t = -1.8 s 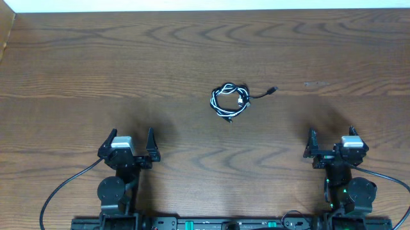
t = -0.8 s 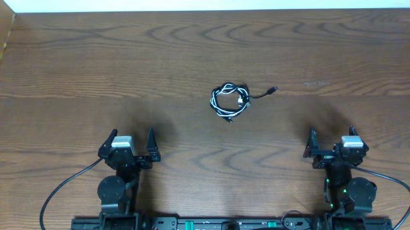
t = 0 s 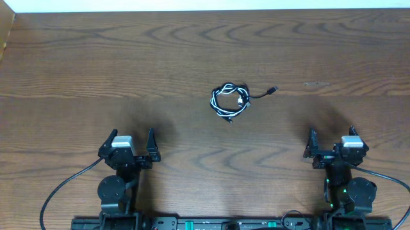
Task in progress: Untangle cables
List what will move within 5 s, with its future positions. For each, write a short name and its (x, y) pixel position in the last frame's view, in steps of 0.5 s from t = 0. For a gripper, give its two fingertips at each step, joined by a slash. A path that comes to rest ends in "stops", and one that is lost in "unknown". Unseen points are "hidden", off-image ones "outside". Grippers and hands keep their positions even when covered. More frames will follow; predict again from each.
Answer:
robot's left gripper: (119, 131)/(152, 130) (119, 131)/(152, 130) (119, 131)/(152, 130) (123, 130)/(157, 131) (127, 136)/(159, 138) (116, 110)/(153, 112) (144, 70)/(175, 72) (183, 82)/(208, 79) (194, 82)/(216, 78) (208, 107)/(220, 102) (217, 108)/(220, 106)
robot's right gripper: (311, 128)/(348, 127) (311, 128)/(348, 127) (311, 128)/(348, 127) (311, 128)/(348, 127) (303, 129)/(338, 125) (301, 123)/(338, 112) (298, 95)/(331, 85) (288, 89)/(315, 88) (289, 86)/(315, 87) stops

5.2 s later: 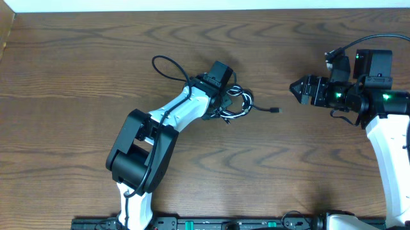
black cable: (240, 103) (254, 95) (252, 97) (245, 102) (248, 98) (247, 93) (244, 97) (235, 108) (232, 106) (235, 103) (240, 101)
white cable: (234, 102) (249, 91) (247, 92) (242, 96) (245, 94) (243, 90) (240, 92) (232, 100) (231, 97) (233, 94) (236, 92)
robot's left gripper: (218, 107)/(219, 107) (234, 86)/(235, 86) (234, 89)/(235, 89) (234, 90)/(235, 90) (239, 83)/(240, 83) (240, 84)/(240, 84) (239, 85)/(240, 84) (242, 86)/(242, 85) (242, 77)/(243, 76) (243, 74)/(243, 73) (247, 73)/(247, 72)
robot's right gripper: (291, 87)/(314, 90) (278, 81)/(294, 81) (256, 87)/(271, 84) (252, 79)/(259, 79) (246, 82)/(253, 85) (243, 78)/(249, 81) (244, 75)/(250, 78) (238, 79)/(240, 80) (242, 78)/(245, 81) (247, 80)/(253, 74) (229, 82)/(235, 71)

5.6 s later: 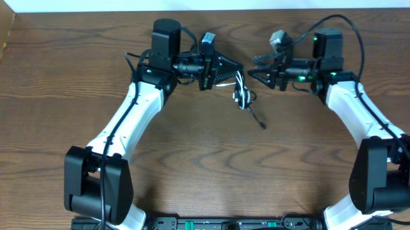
black cable: (245, 98) (242, 99) (243, 97) (242, 92) (237, 88) (233, 83) (230, 87) (225, 97) (222, 102) (221, 103) (224, 100)
white cable: (239, 89) (235, 88) (235, 88) (234, 86) (231, 82) (228, 79) (226, 82) (224, 88) stops
robot's left gripper: (242, 68)/(242, 67) (241, 68)/(241, 67) (237, 66)/(237, 65) (211, 85)/(212, 84) (227, 67)/(227, 66) (230, 70)/(231, 69) (234, 72)/(234, 72) (235, 70)/(236, 70) (236, 66)/(236, 66) (235, 61)/(235, 61) (235, 61)/(235, 60)
robot's right gripper: (250, 71)/(254, 61) (236, 78)/(238, 65) (237, 67)/(237, 67) (268, 69)/(268, 69) (258, 65)/(263, 67) (237, 54)/(240, 60) (227, 62)/(230, 68) (228, 67)/(230, 72) (225, 78)/(227, 81) (228, 80)/(230, 81) (241, 79)/(246, 73)

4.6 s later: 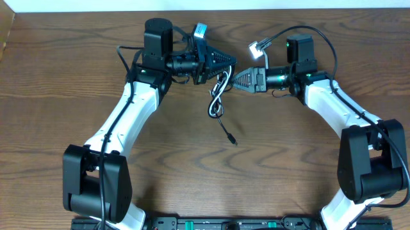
black cable: (220, 103) (226, 99) (230, 90) (231, 85) (234, 79) (237, 79) (248, 78) (267, 75) (273, 81) (266, 85) (261, 90)
white cable: (219, 91) (223, 88) (227, 82) (228, 78) (229, 72) (230, 72) (240, 74) (260, 74) (270, 80) (262, 84) (259, 88)
robot's left gripper: (235, 61)/(235, 60) (235, 61)/(235, 60) (235, 63)/(236, 62) (236, 65)/(236, 65) (237, 57)/(238, 57) (242, 57)/(242, 57) (238, 58)/(238, 58) (219, 92)/(220, 92) (224, 95)/(232, 92) (236, 72)/(250, 69) (248, 79)/(258, 77)
robot's right gripper: (228, 83)/(231, 82) (247, 76)/(250, 69) (251, 65)/(254, 65) (237, 66)/(239, 72) (234, 60)/(235, 67) (231, 57)/(233, 64) (244, 75)/(244, 75) (286, 68)/(286, 68) (273, 75)/(273, 75) (267, 76)/(267, 76) (260, 81)/(260, 81)

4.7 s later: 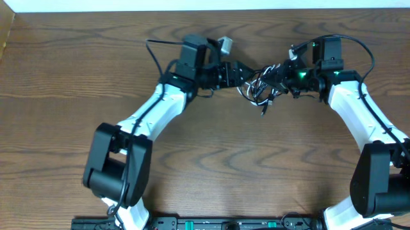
black cable: (261, 87) (260, 91) (261, 86) (256, 86) (239, 105) (239, 106) (238, 88) (241, 73) (246, 72) (252, 91) (262, 93)
white cable: (258, 86) (260, 89) (260, 82) (255, 85) (238, 104) (237, 105) (234, 91) (235, 74) (243, 72) (251, 92) (263, 92)
robot's left gripper: (242, 75)/(255, 73) (248, 82)/(254, 81) (246, 92)/(247, 92) (241, 104)/(242, 103) (221, 110)/(222, 110) (227, 105)/(228, 105) (229, 75)/(229, 74) (238, 59)/(239, 58) (245, 57)/(245, 56) (226, 68)/(226, 67) (218, 107)/(229, 105)
robot's right gripper: (262, 79)/(262, 79) (260, 81)/(260, 81) (257, 67)/(257, 67) (272, 53)/(272, 53) (281, 92)/(281, 92) (257, 101)/(264, 103) (254, 97)/(266, 99) (245, 86)/(258, 89) (242, 78)/(250, 82) (260, 104)/(260, 104) (282, 100)/(283, 100)

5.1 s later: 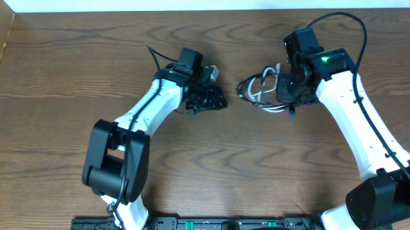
black cable: (264, 91) (261, 84) (248, 86) (236, 90) (234, 89) (233, 87) (229, 81) (228, 79) (229, 78) (232, 82) (232, 82)
white cable: (265, 90) (261, 84) (249, 83) (235, 82) (238, 81) (237, 79) (232, 75) (232, 74) (233, 74) (234, 77) (234, 77)
robot's left gripper: (216, 106)/(227, 105) (204, 75)/(223, 74) (215, 71)/(240, 67) (224, 86)/(245, 82) (234, 84)/(240, 83) (237, 80)/(239, 80) (232, 77)/(234, 76) (232, 77)/(234, 76) (232, 77)/(234, 76) (238, 80)/(239, 79) (237, 79)/(238, 78)
robot's right gripper: (289, 97)/(289, 97) (292, 79)/(292, 79) (264, 84)/(265, 84) (250, 85)/(252, 85) (260, 75)/(272, 76) (260, 76)/(271, 75) (255, 80)/(263, 79) (242, 83)/(248, 82) (241, 74)/(243, 74) (236, 74)/(236, 74) (242, 78)/(249, 79)

